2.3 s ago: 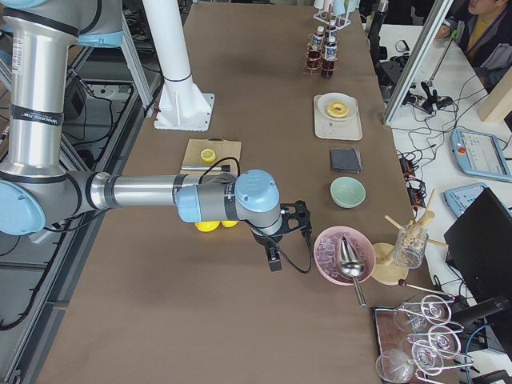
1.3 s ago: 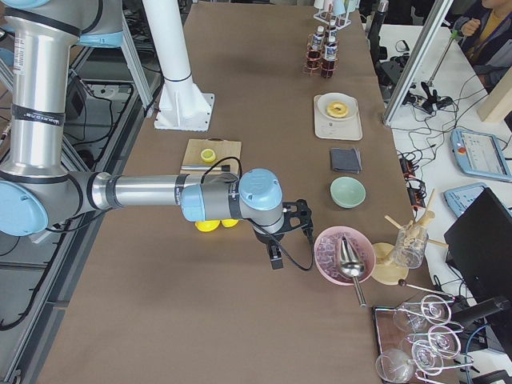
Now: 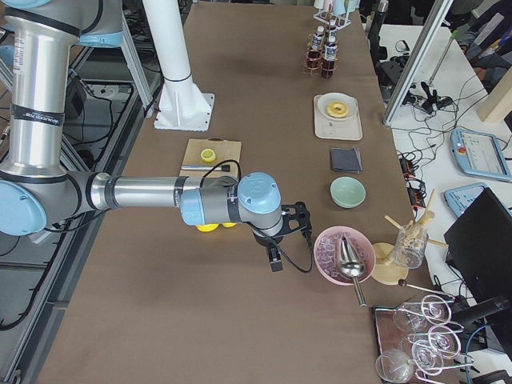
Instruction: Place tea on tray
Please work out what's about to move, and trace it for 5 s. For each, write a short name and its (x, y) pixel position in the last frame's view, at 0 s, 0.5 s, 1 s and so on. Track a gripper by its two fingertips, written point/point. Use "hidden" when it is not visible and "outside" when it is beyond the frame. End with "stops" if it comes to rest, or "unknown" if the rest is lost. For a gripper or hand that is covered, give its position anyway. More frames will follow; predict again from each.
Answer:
robot's left gripper: outside outside outside outside outside outside outside (313, 5)/(311, 12) (315, 20)/(313, 27) (320, 28)/(318, 35) (320, 29)/(319, 36)

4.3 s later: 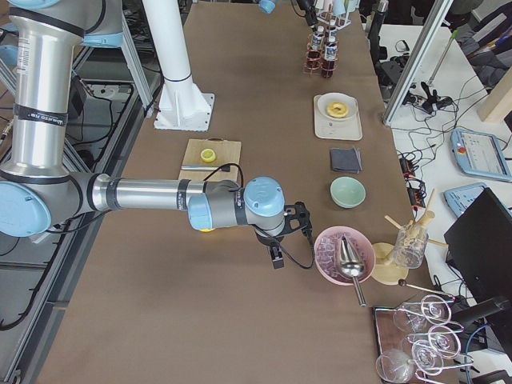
dark tea bottle with white cap: (315, 50) (315, 50) (315, 50) (316, 49) (315, 46) (311, 36) (308, 26) (301, 39) (292, 68) (284, 88) (281, 94)
robot's left gripper: (318, 26)/(316, 33) (320, 29)/(318, 36) (320, 31)/(319, 35) (320, 31)/(320, 34) (322, 27)/(321, 30) (324, 13)/(323, 16) outside/(317, 0) (305, 17)/(303, 20) (294, 48)/(292, 51) (291, 73)/(287, 76) (287, 78)/(283, 81)
robot's right gripper: (270, 234)/(277, 261) (267, 236)/(274, 263) (264, 238)/(270, 265) (262, 239)/(268, 267) (262, 239)/(268, 267) (261, 240)/(267, 268) (262, 240)/(268, 268) (265, 238)/(272, 265) (266, 234)/(275, 261) stops

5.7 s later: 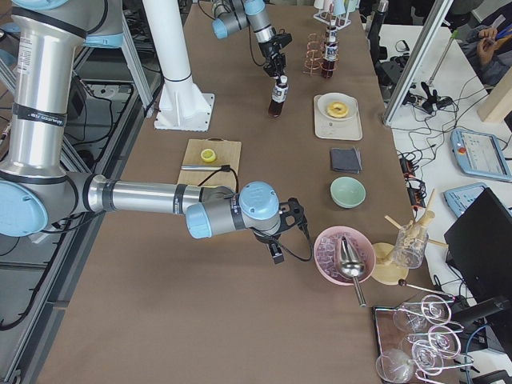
robot's left gripper: (284, 81)/(281, 84) (283, 82)/(280, 85) (282, 83)/(278, 86) (284, 79)/(275, 87) (287, 68)/(279, 76) (302, 44)/(296, 51) (308, 24)/(302, 32) (309, 17)/(301, 24) stops
robot's right gripper: (267, 230)/(277, 256) (266, 231)/(276, 257) (266, 231)/(276, 256) (265, 227)/(275, 253) (275, 213)/(284, 238) (290, 167)/(298, 190) (288, 122)/(291, 141) (279, 89)/(280, 104) (276, 72)/(275, 86) (278, 72)/(277, 84) (277, 78)/(276, 86)

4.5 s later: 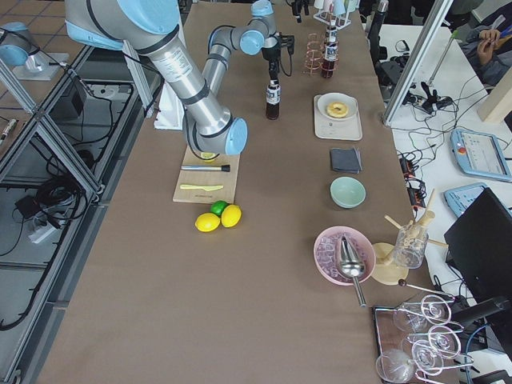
dark tea bottle with white cap: (273, 99) (273, 99) (277, 99) (287, 99) (297, 99) (316, 104) (339, 112) (343, 115) stops
robot's left gripper: (308, 17)/(301, 24) (307, 17)/(300, 24) (307, 17)/(300, 24) (307, 17)/(301, 24) (301, 19)/(294, 25) (295, 15)/(288, 20) stops
robot's right gripper: (278, 73)/(277, 84) (277, 78)/(276, 86) (276, 79)/(275, 86) (277, 80)/(277, 84) (295, 78)/(295, 83) (329, 79)/(329, 83) (347, 89)/(348, 93) (349, 94)/(350, 99) stops

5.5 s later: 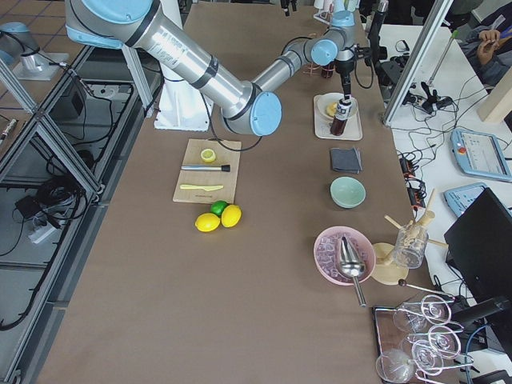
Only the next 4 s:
robot's left gripper: (295, 13)/(289, 18) (297, 8)/(291, 13) outside outside outside outside outside outside outside
robot's right gripper: (345, 89)/(347, 100) (343, 81)/(345, 95) (330, 111)/(333, 130) (310, 172)/(316, 193) (291, 225)/(299, 252) (284, 239)/(290, 268) (286, 238)/(292, 267) (287, 237)/(293, 265) (289, 233)/(294, 262)

